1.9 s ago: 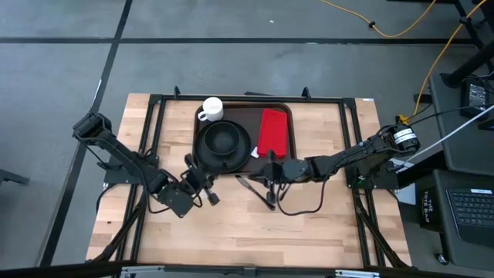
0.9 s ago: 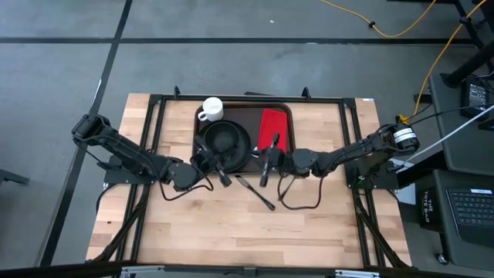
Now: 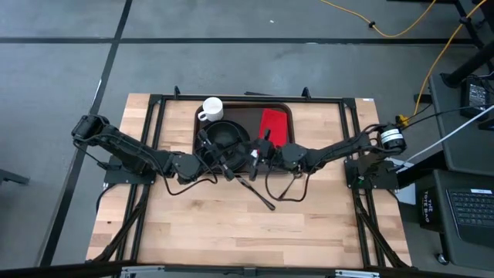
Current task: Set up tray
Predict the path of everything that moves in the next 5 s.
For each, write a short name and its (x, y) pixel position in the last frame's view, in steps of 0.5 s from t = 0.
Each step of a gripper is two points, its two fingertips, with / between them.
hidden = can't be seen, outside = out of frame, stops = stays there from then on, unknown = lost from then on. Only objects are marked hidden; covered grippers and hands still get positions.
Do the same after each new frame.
metal fork: (236, 145) (235, 144) (236, 145) (237, 146) (237, 151) (237, 157) (244, 149) (253, 138) (262, 127) (272, 123) (276, 124)
robot's left gripper: (238, 142)/(238, 142) (237, 140)/(238, 141) (239, 139)/(239, 140) (239, 142)/(240, 143) (236, 160)/(238, 165) (227, 179)/(228, 185) (218, 187)/(218, 188) (214, 174)/(214, 174) (213, 163)/(213, 163) (212, 162)/(212, 162) (210, 158)/(210, 158)
robot's right gripper: (235, 150)/(238, 143) (233, 146)/(236, 139) (234, 141)/(235, 139) (235, 141)/(235, 140) (235, 142)/(235, 142) (234, 150)/(234, 149) (246, 168)/(246, 168) (256, 150)/(256, 150) (259, 127)/(259, 127) (270, 120)/(270, 120) (275, 120)/(275, 120)

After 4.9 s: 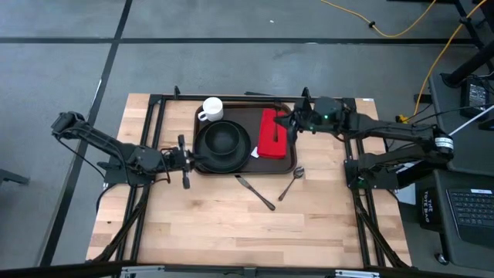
metal fork: (276, 123) (279, 127) (272, 133) (271, 137) (272, 134) stops
robot's right gripper: (274, 119)/(274, 119) (278, 122)/(278, 122) (270, 129)/(271, 129) (269, 134)/(269, 134) (271, 129)/(272, 129) stops

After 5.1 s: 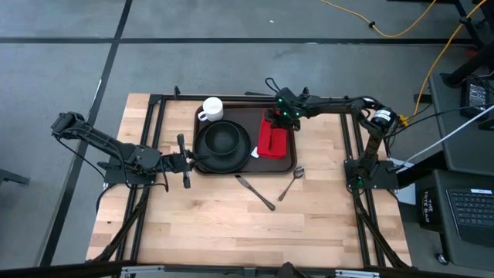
robot's right gripper: (271, 127)/(271, 127) (271, 129)/(272, 130) (267, 130)/(268, 130) (267, 130)/(268, 130) (267, 129)/(269, 130) (268, 129)/(269, 129) (268, 128)/(270, 129) (271, 126)/(272, 127) (277, 118)/(278, 117) (277, 141)/(278, 140) (284, 155)/(284, 155)

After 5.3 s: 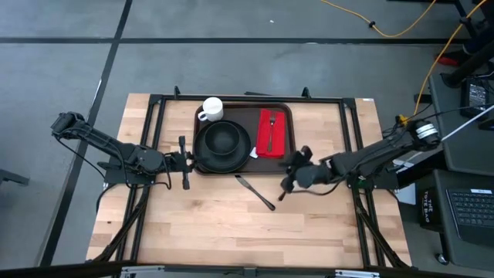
robot's right gripper: (279, 165)/(279, 165) (274, 173)/(274, 173) (279, 181)/(279, 180) (290, 175)/(292, 175) (292, 179)/(298, 180) (290, 185)/(295, 187) (292, 182)/(297, 184) (291, 178)/(296, 180) stops

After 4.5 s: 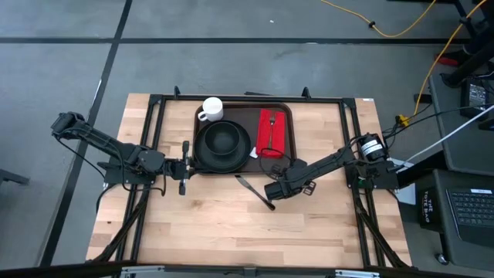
metal spoon: hidden hidden hidden hidden hidden (304, 178) (302, 168) (291, 167) (275, 151) (260, 133) (258, 126)
robot's right gripper: (289, 175)/(294, 177) (290, 176)/(295, 178) (293, 176)/(296, 177) (300, 184)/(302, 184) (304, 189)/(305, 189) (307, 183)/(307, 183) (302, 168)/(302, 167) (292, 170)/(293, 169) (273, 156)/(273, 156) (259, 132)/(260, 132) (255, 123)/(255, 123)

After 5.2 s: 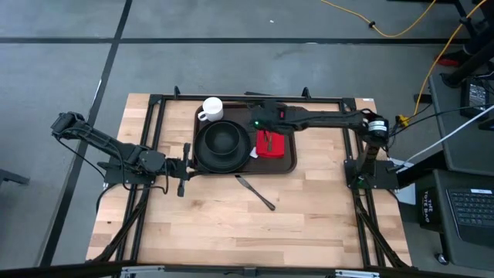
robot's right gripper: (261, 120)/(261, 120) (264, 126)/(264, 126) (265, 125)/(266, 125) (264, 127)/(264, 127) (265, 128)/(266, 128) (265, 127)/(266, 127) (265, 127)/(267, 127) (267, 121)/(270, 120) (273, 130)/(273, 130) (274, 171)/(274, 171) (272, 199)/(272, 198)

